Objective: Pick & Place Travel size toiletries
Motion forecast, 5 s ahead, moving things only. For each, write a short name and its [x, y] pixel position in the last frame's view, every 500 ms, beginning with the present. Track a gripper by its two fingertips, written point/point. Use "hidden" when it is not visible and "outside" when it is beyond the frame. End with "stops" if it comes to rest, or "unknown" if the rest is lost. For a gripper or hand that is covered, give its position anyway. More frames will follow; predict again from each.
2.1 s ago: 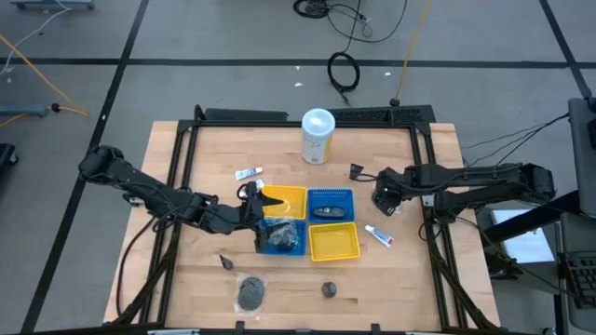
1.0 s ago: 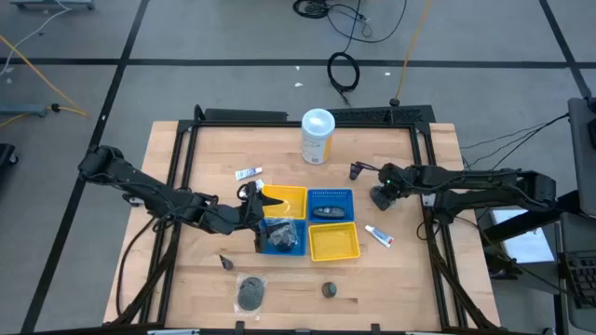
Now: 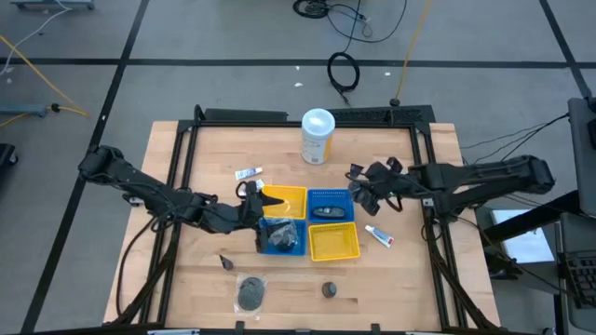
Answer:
dark grey pad in clear wrapper: [359, 192] [338, 188] [324, 186] [323, 187] [322, 187] [322, 187] [322, 189] [312, 196] [292, 215] [281, 232] [280, 234]
robot's left gripper: [286, 201]/[291, 221] [290, 190]/[296, 207] [303, 188]/[310, 204] [305, 181]/[313, 195] [305, 179]/[313, 192] [312, 182]/[319, 195] [316, 192]/[316, 193] [310, 195]/[310, 196] [280, 216]/[280, 217] [274, 232]/[274, 232] [274, 235]/[275, 235]
robot's right gripper: [362, 184]/[362, 184] [337, 180]/[337, 180] [325, 182]/[325, 182] [324, 183]/[324, 183] [324, 183]/[324, 183] [324, 183]/[324, 183] [321, 188]/[321, 188] [319, 196]/[325, 186] stops

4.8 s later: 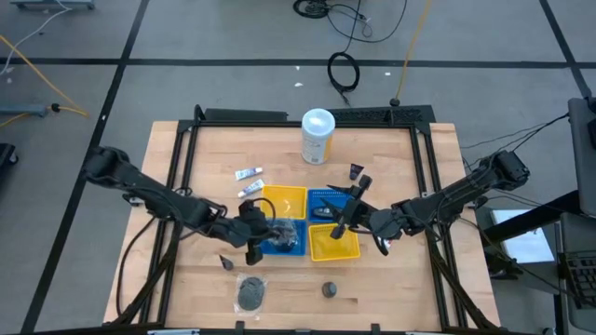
robot's left gripper: [274, 233]/[274, 235] [272, 235]/[273, 237] [272, 234]/[273, 238] [271, 233]/[273, 238] [275, 212]/[277, 217] [278, 217]/[279, 222] stops
robot's right gripper: [321, 197]/[328, 186] [321, 197]/[328, 186] [322, 197]/[328, 186] [322, 197]/[328, 187] [323, 200]/[329, 189] [332, 215]/[337, 204] [349, 222]/[354, 213] [367, 227]/[372, 220] [371, 229]/[376, 222] [367, 228]/[372, 221] [366, 229]/[371, 222]

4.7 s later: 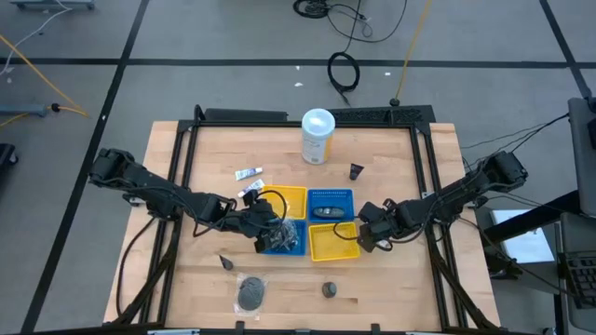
white, blue and red toothpaste tube: [379, 235] [378, 237] [377, 238] [376, 238] hidden hidden [335, 237] [335, 238] [331, 240] stops
robot's left gripper: [278, 217]/[279, 222] [278, 217]/[279, 222] [278, 217]/[279, 222] [278, 217]/[279, 222] [278, 217]/[279, 222] [278, 217]/[279, 222] [278, 217]/[279, 222] [278, 217]/[280, 222] [278, 217]/[280, 222] [274, 201]/[276, 205] [255, 165]/[260, 171]
robot's right gripper: [366, 228]/[371, 221] [366, 229]/[371, 222] [367, 232]/[371, 226] [370, 227]/[372, 225] [360, 224]/[362, 221] [336, 230]/[337, 227] [326, 236]/[327, 233] [325, 238]/[326, 233] stops

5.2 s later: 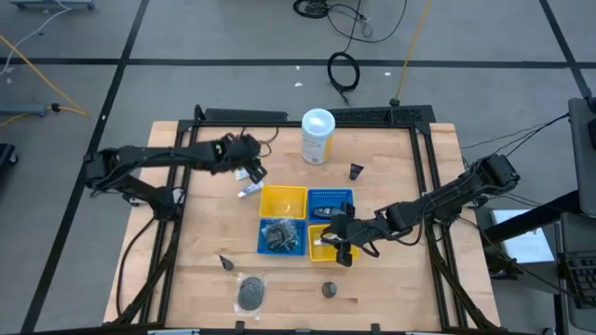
small white tube with teal print: [248, 173] [248, 173] [248, 173] [248, 173] [248, 173] [246, 171] [244, 169] [249, 170] [270, 190] [274, 215] [280, 230]
robot's left gripper: [251, 151]/[259, 160] [258, 151]/[263, 159] [260, 161]/[264, 169] [258, 165]/[261, 173] [258, 168]/[260, 175] [258, 169]/[259, 175] [257, 166]/[258, 168] [268, 162]/[269, 164] [288, 190]/[288, 193] [287, 224]/[285, 227] [296, 237]/[295, 240]
robot's right gripper: [322, 240]/[323, 232] [322, 240]/[323, 232] [322, 240]/[323, 232] [322, 240]/[323, 232] [322, 240]/[323, 232] [322, 240]/[323, 232] [322, 240]/[323, 232] [320, 240]/[321, 231] [309, 237]/[309, 228] [301, 225]/[301, 215] [301, 234]/[300, 224]

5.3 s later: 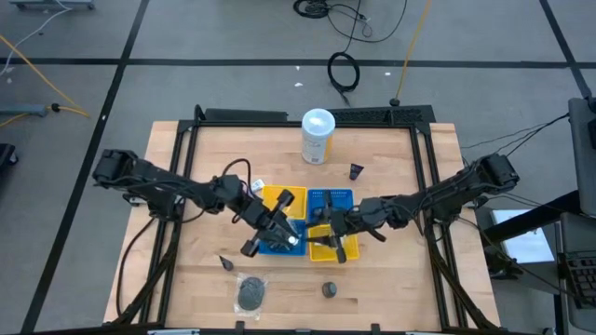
small white tube with teal print: [285, 235] [285, 235] [285, 235] [287, 234] [293, 233] [305, 234] [318, 235] [327, 236] [331, 237] [335, 238] [335, 241]
robot's left gripper: [298, 241]/[296, 245] [298, 241]/[296, 245] [298, 241]/[296, 245] [298, 242]/[294, 247] [301, 232]/[297, 238] [294, 218]/[289, 228] [285, 207]/[282, 216] [273, 196]/[274, 204] [263, 189]/[265, 196] [255, 183]/[258, 190] [247, 182]/[251, 188]
robot's right gripper: [303, 240]/[301, 230] [299, 240]/[296, 231] [295, 242]/[292, 233] [293, 240]/[293, 239] [294, 241]/[294, 241] [296, 243]/[296, 243] [319, 236]/[319, 236] [340, 244]/[340, 244] [347, 247]/[347, 247] stops

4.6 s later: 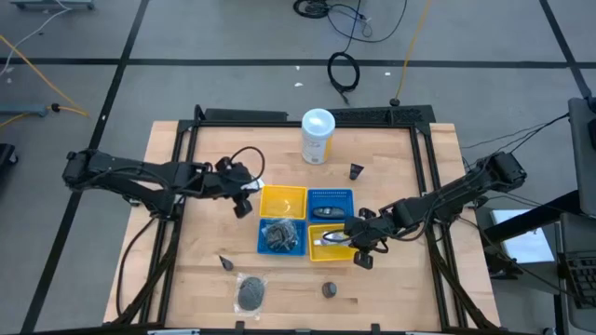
small white tube with teal print: [336, 238] [335, 242] [334, 246] stops
small white tube with blue print: [251, 188] hidden hidden hidden [251, 188] [251, 188] [251, 188] [256, 189] [261, 191] [269, 200] [278, 225]
robot's left gripper: [252, 182]/[255, 189] [247, 182]/[250, 188] [241, 187]/[245, 194] [239, 189]/[244, 199] [236, 190]/[241, 199] [236, 192]/[242, 201] [241, 196]/[243, 199] [236, 194]/[237, 196] [236, 182]/[237, 184] [261, 206]/[261, 208] [273, 235]/[273, 237]
robot's right gripper: [349, 246]/[349, 246] [343, 247]/[343, 242] [338, 249]/[338, 242] [337, 249]/[337, 243] [337, 249]/[337, 243] [335, 250]/[335, 243] [335, 250]/[335, 243] [335, 250]/[335, 243] [333, 246]/[333, 240] [321, 247]/[320, 239] [313, 237]/[312, 229]

